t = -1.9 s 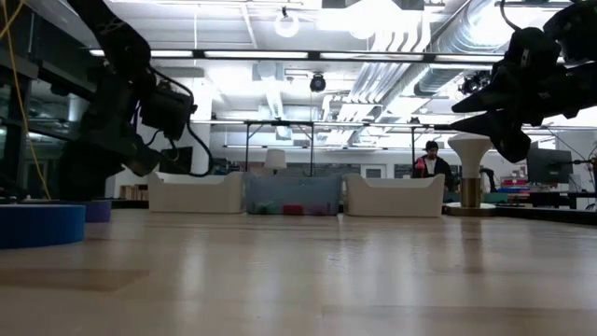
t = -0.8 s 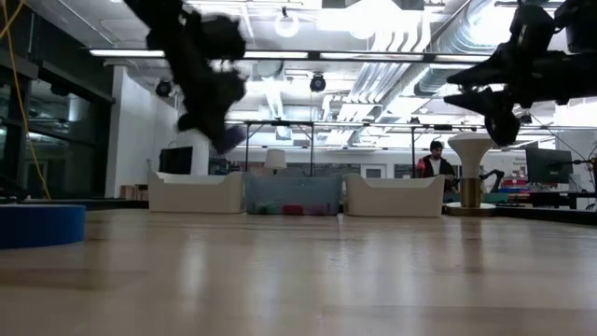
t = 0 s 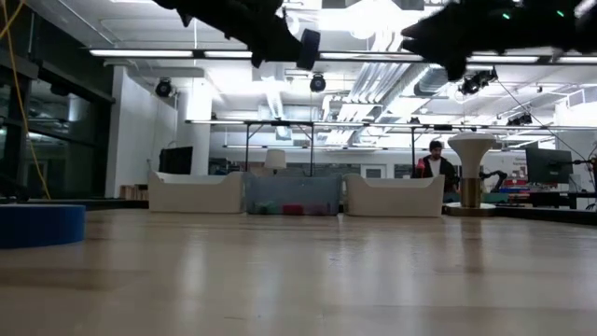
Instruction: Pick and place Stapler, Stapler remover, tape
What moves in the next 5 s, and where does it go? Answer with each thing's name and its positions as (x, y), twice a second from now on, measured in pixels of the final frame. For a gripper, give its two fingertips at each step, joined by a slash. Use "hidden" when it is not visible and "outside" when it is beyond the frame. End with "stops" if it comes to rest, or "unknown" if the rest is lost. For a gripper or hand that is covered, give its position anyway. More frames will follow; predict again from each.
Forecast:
purple tape roll: (308, 49) (314, 24) (315, 22) (316, 20) (316, 18) (321, 27) (335, 67) (352, 114) (368, 160) hidden hidden
robot's left gripper: (308, 61)/(309, 59) (318, 37)/(319, 35) (321, 30)/(321, 28) (320, 31)/(321, 29) (320, 32)/(321, 28) (319, 36)/(322, 22) (279, 45)/(288, 38) (271, 53)/(281, 46) (265, 63)/(275, 56) (261, 68)/(271, 61) (261, 68)/(271, 61)
robot's right gripper: (400, 35)/(400, 46) (337, 4)/(336, 16) (316, 8)/(314, 24) (313, 7)/(313, 16) (313, 9)/(313, 11) (314, 13)/(313, 15) (345, 80)/(346, 82) (361, 137)/(363, 138) (357, 162)/(358, 163) (367, 183)/(368, 183) (368, 190)/(369, 190)

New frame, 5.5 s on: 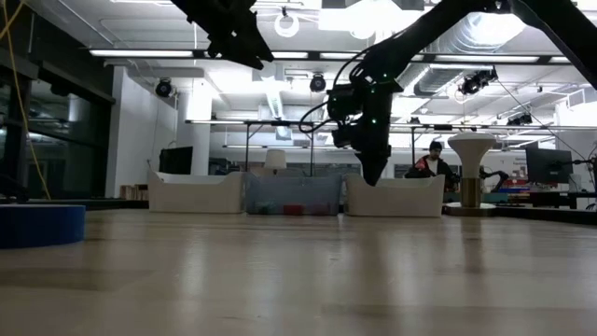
blue tape roll: (24, 226) (24, 226) (24, 226) (24, 226) (24, 226) (24, 226) (24, 226) (20, 225) (76, 207) (186, 146) (276, 60)
robot's left gripper: (261, 68)/(271, 61) (260, 70)/(269, 64) (249, 71)/(259, 64) (194, 99)/(204, 88) (124, 135)/(136, 123) (78, 150)/(86, 135) (25, 179)/(26, 163) outside/(5, 221) (40, 218)/(42, 217) (215, 153)/(217, 152) (293, 59)/(295, 58)
robot's right gripper: (370, 191)/(371, 191) (372, 186)/(375, 186) (368, 162)/(374, 163) (361, 122)/(367, 128) (364, 79)/(370, 87) (369, 68)/(374, 76) (369, 68)/(373, 75) (369, 68)/(372, 75) (370, 68)/(372, 75) (366, 56)/(365, 66) (359, 43)/(354, 57)

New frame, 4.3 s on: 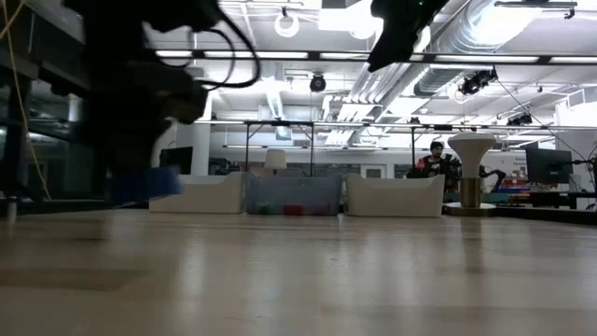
blue tape roll: (144, 186) (234, 100) (309, 28) (319, 10) (321, 3) (326, 8) (344, 46) (362, 84) (378, 128) (385, 162) (384, 171)
robot's left gripper: (133, 194)/(136, 193) (269, 97)/(272, 96) (302, 37)/(304, 36) (311, 24)/(313, 23) (318, 13)/(320, 12) (321, 10)/(322, 9) (316, 18)/(325, 11) (302, 36)/(313, 31) (299, 36)/(310, 32) (297, 39)/(308, 36) (296, 40)/(307, 37)
robot's right gripper: (368, 64)/(369, 71) (360, 52)/(357, 65) (351, 17)/(343, 33) (331, 5)/(325, 18) outside outside outside (353, 73)/(353, 75) (366, 129)/(367, 129) (385, 169)/(386, 169) (381, 176)/(382, 177)

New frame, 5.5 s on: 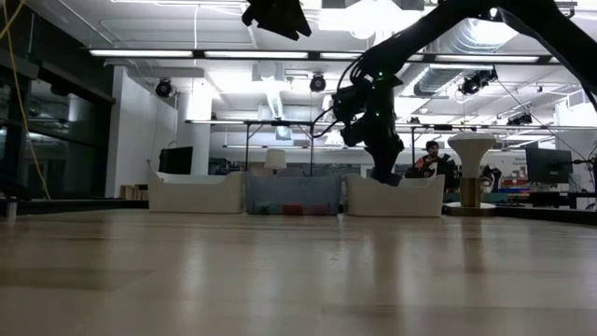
robot's left gripper: (295, 41)/(306, 38) (294, 43)/(305, 40) (294, 43)/(305, 40) (290, 43)/(300, 40) (276, 21)/(285, 16) (269, 17)/(275, 11) (242, 6)/outside (200, 9)/outside (165, 25)/(162, 6) (164, 42)/(161, 22) (178, 66)/(175, 45)
robot's right gripper: (387, 182)/(387, 182) (390, 182)/(391, 182) (390, 184)/(390, 184) (389, 184)/(391, 184) (382, 177)/(387, 177) (387, 140)/(396, 141) (386, 61)/(399, 68) (364, 27)/(375, 38) (376, 28)/(382, 56) (433, 20)/(429, 48) (445, 41)/(437, 69)

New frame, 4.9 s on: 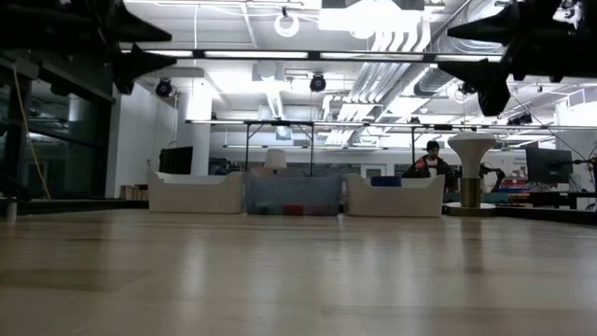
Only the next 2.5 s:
robot's left gripper: (178, 58)/(174, 37) (179, 68)/(175, 48) (173, 76)/(167, 55) (163, 106)/(160, 89) stops
robot's right gripper: (443, 33)/(436, 62) (452, 48)/(443, 76) (466, 60)/(457, 87) (464, 72)/(457, 97) stops

